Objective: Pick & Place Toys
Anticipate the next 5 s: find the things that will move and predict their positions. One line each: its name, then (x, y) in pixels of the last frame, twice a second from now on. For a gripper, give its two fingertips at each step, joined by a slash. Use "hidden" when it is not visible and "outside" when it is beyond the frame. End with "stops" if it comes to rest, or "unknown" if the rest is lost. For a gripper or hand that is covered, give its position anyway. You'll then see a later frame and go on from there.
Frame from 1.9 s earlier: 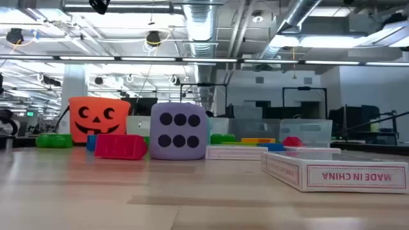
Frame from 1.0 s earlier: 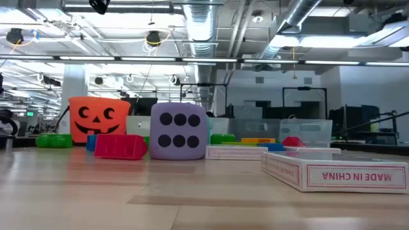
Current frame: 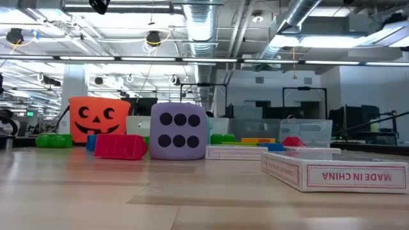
robot's right gripper: outside outside outside outside outside outside (260, 44)/(260, 47) (258, 56)/(256, 65) (249, 81)/(246, 87) (239, 88)/(233, 100) (238, 79)/(232, 96)

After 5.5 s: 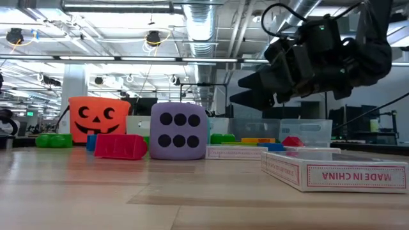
purple foam die: (179, 131) (179, 131) (179, 131) (179, 131) (171, 130) (161, 130) (159, 130) (164, 130) stops
red toy building block: (121, 147) (121, 147) (121, 147) (121, 147) (111, 147) (103, 147) stops
robot's left gripper: outside (183, 2)/outside (195, 42)/(195, 42) (175, 52)/(175, 52) (163, 79)/(163, 79) (145, 85)/(145, 85) (131, 100)/(131, 100) (138, 109)/(138, 109) (139, 110)/(139, 110) (128, 106)/(128, 106) (119, 115)/(119, 115)
robot's right gripper: (236, 84)/(228, 100) (226, 86)/(219, 100) (231, 82)/(219, 98) (232, 77)/(218, 95) (204, 101)/(195, 117) (184, 132)/(179, 143) (183, 131)/(178, 141) (182, 128)/(175, 135) (182, 129)/(175, 135) (181, 126)/(174, 133) (180, 98)/(176, 106)

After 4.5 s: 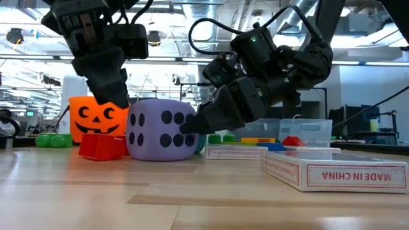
purple foam die: (162, 130) (163, 128) (164, 126) (155, 127) (159, 130) (152, 128) (150, 130) (149, 130) (148, 129) (149, 129) (156, 130)
red toy building block: (102, 147) (102, 147) (102, 147) (100, 147) (100, 147) (94, 148) (90, 148) stops
robot's left gripper: (128, 106)/(128, 106) (119, 115)/(119, 115) (133, 120)/(133, 120) (133, 123)/(133, 123) (123, 125)/(123, 125) (118, 112)/(118, 112) (102, 113)/(102, 113) (139, 74)/(139, 74) (136, 81)/(136, 81) (115, 103)/(115, 103) (122, 116)/(122, 116)
robot's right gripper: (181, 126)/(174, 133) (180, 98)/(176, 106) (188, 100)/(177, 111) (190, 102)/(178, 114) (188, 104)/(180, 115) (188, 106)/(181, 116) (195, 121)/(188, 129) (192, 116)/(184, 123) (184, 106)/(176, 115) (196, 120)/(183, 127) (199, 109)/(182, 122)

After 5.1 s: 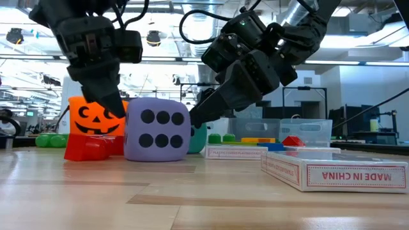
purple foam die: (157, 130) (164, 130) (164, 130) (164, 129) (168, 130) (172, 131) (174, 131) stops
robot's left gripper: (126, 116)/(126, 116) (134, 118)/(134, 118) (137, 119)/(137, 119) (142, 118)/(142, 118) (144, 117)/(144, 117) (146, 115)/(146, 115) (156, 107)/(156, 107) (166, 98)/(166, 98) (167, 95)/(167, 95) (155, 105)/(155, 105) (159, 102)/(159, 102)
robot's right gripper: (198, 109)/(181, 122) (190, 113)/(180, 122) (190, 114)/(181, 123) (197, 115)/(190, 122) (195, 97)/(193, 108) (242, 98)/(228, 108) (254, 32)/(242, 58) (225, 55)/(211, 78) (213, 69)/(205, 88) (205, 84)/(200, 99) (198, 92)/(194, 106)

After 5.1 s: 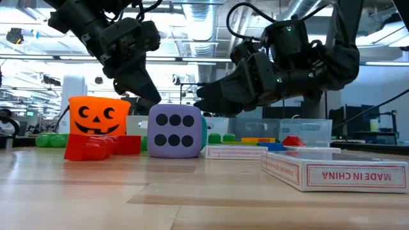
purple foam die: (175, 131) (175, 131) (173, 131) (170, 129) (179, 100) (203, 68) (209, 88) (197, 99) (198, 101) (199, 103) (200, 106)
robot's left gripper: (161, 101)/(161, 101) (151, 109)/(151, 109) (150, 112)/(150, 112) (150, 113)/(150, 113) (150, 59)/(150, 59) (143, 35)/(143, 35) (146, 44)/(146, 44) stops
robot's right gripper: (198, 92)/(193, 106) (197, 101)/(196, 112) (180, 118)/(181, 127) (177, 116)/(177, 125) (180, 71)/(179, 88) (210, 50)/(223, 56) (205, 81)/(215, 86) (191, 89)/(200, 92) (195, 94)/(206, 98) stops

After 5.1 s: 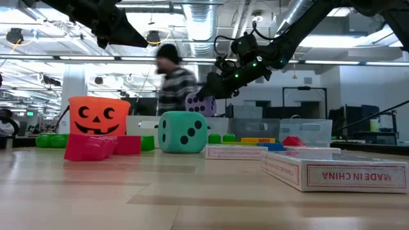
purple foam die: (201, 106) (203, 111) (202, 107) (197, 98) (201, 88) (201, 89) (199, 89) (198, 89) (196, 89) hidden hidden
robot's left gripper: (148, 45)/(148, 45) (148, 45)/(148, 45) (148, 45)/(148, 45) (148, 45)/(148, 45) (148, 45)/(148, 45) (148, 44)/(148, 44) (150, 43)/(150, 43) (176, 52)/(176, 52) (200, 77)/(200, 77) (189, 37)/(189, 37) (161, 11)/(161, 11)
robot's right gripper: (196, 95)/(207, 98) (197, 98)/(208, 101) (197, 96)/(209, 100) (193, 87)/(205, 91) (195, 75)/(208, 81) (197, 78)/(208, 83) (197, 83)/(207, 88) (192, 79)/(202, 85) (191, 78)/(202, 83) (192, 67)/(203, 74) (204, 72)/(214, 83)

